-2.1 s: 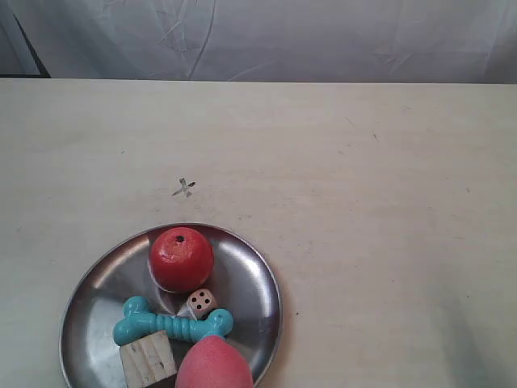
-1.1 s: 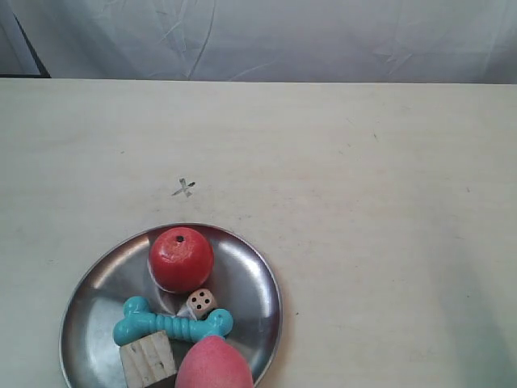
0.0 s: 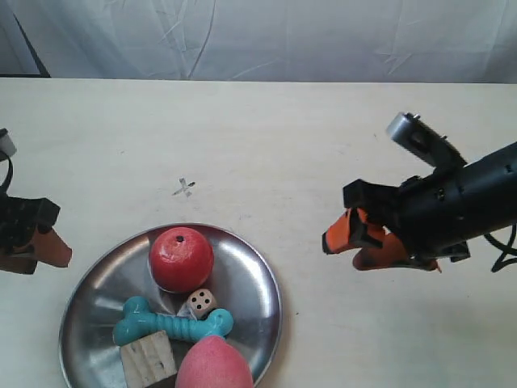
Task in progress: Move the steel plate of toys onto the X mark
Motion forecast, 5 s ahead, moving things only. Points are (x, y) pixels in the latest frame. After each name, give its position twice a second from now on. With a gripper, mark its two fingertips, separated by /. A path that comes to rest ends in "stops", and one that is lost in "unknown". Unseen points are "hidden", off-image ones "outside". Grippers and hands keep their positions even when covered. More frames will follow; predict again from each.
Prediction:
round steel plate: (171, 314) (171, 314) (171, 314) (171, 314) (171, 314) (170, 313) (168, 312) (171, 310) (181, 306) (177, 308) (174, 304)
red toy apple: (181, 259) (181, 259) (181, 259) (182, 259) (182, 259) (180, 259) (176, 257) (181, 255) (187, 250) (182, 249) (181, 244)
small wooden die: (201, 304) (201, 304) (201, 304) (201, 304) (201, 304) (200, 303) (198, 300) (200, 298) (209, 291) (207, 287) (206, 282)
teal toy bone: (172, 327) (172, 327) (172, 327) (172, 327) (172, 327) (171, 326) (170, 323) (173, 321) (184, 314) (182, 311) (180, 307)
wooden cube: (149, 364) (149, 364) (147, 363) (145, 363) (145, 363) (144, 363) (143, 361) (145, 359) (162, 351) (164, 347) (164, 342)
pink toy peach: (214, 374) (214, 374) (212, 375) (208, 376) (208, 376) (208, 375) (208, 371) (208, 369) (226, 358) (230, 350) (230, 346)
robot's left gripper: (33, 265)/(65, 258) (57, 213)/(85, 214) (85, 233)/(104, 238) (108, 241)/(123, 254) (112, 249)/(126, 261) (118, 252)/(132, 261) (127, 253)/(136, 259) (131, 254)/(137, 257) (135, 247)/(142, 250) (127, 254)/(134, 256) (122, 245)/(129, 247)
robot's right gripper: (324, 245)/(362, 261) (267, 336)/(313, 356) (243, 349)/(286, 380) (251, 367)/outside (251, 362)/outside (235, 345)/(274, 381) (255, 353)/(264, 361) (259, 356)/(264, 360) (270, 342)/(275, 346) (270, 333)/(274, 336) (268, 332)/(272, 335)

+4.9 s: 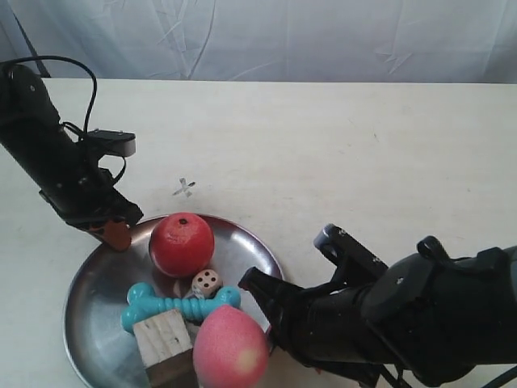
round steel plate: (174, 305) (174, 300) (176, 286) (176, 254) (176, 213) (185, 200) (188, 201) (181, 200) (175, 199) (169, 199) (170, 205)
red toy apple: (182, 245) (179, 238) (178, 222) (175, 195) (166, 165) (168, 158) (169, 160) (164, 157) (161, 154) (161, 152) (163, 156)
small wooden die: (207, 284) (205, 276) (207, 256) (205, 226) (197, 189) (200, 178) (201, 178) (195, 177) (190, 177) (187, 178) (191, 183)
teal toy bone: (180, 308) (180, 302) (183, 282) (185, 250) (184, 211) (191, 198) (194, 200) (187, 199) (181, 199) (177, 200) (179, 203)
wooden cube: (164, 344) (163, 338) (170, 317) (175, 283) (179, 240) (195, 224) (199, 226) (190, 228) (180, 229) (170, 229) (169, 229)
pink toy peach: (230, 348) (230, 339) (236, 313) (237, 274) (232, 225) (238, 203) (240, 202) (234, 208) (230, 214) (220, 217) (218, 214)
robot's left gripper: (123, 246)/(130, 248) (121, 243)/(128, 245) (121, 229)/(128, 232) (118, 216)/(125, 219) (127, 175)/(134, 178) (116, 182)/(124, 186) (113, 197)/(128, 202) (102, 184)/(131, 192) (99, 177)/(129, 186) (97, 171)/(134, 180) (100, 178)/(135, 188)
robot's right gripper: (270, 333)/(274, 337) (271, 320)/(274, 323) (270, 297)/(273, 299) (273, 249)/(276, 251) (264, 182)/(271, 186) (254, 178)/(261, 182) (249, 167)/(272, 180) (240, 176)/(263, 189) (237, 179)/(260, 191) (234, 184)/(258, 195) (260, 178)/(282, 188)

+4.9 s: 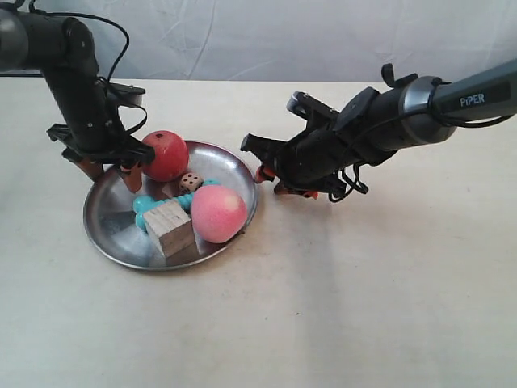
robot's left gripper: (102, 179)/(138, 188) (107, 148)/(116, 151) (48, 55)/(49, 55) outside outside outside outside outside outside outside outside
robot's right gripper: (257, 178)/(280, 189) (282, 151)/(282, 151) (346, 132)/(346, 132) (432, 114)/(432, 114) outside outside outside outside outside stops

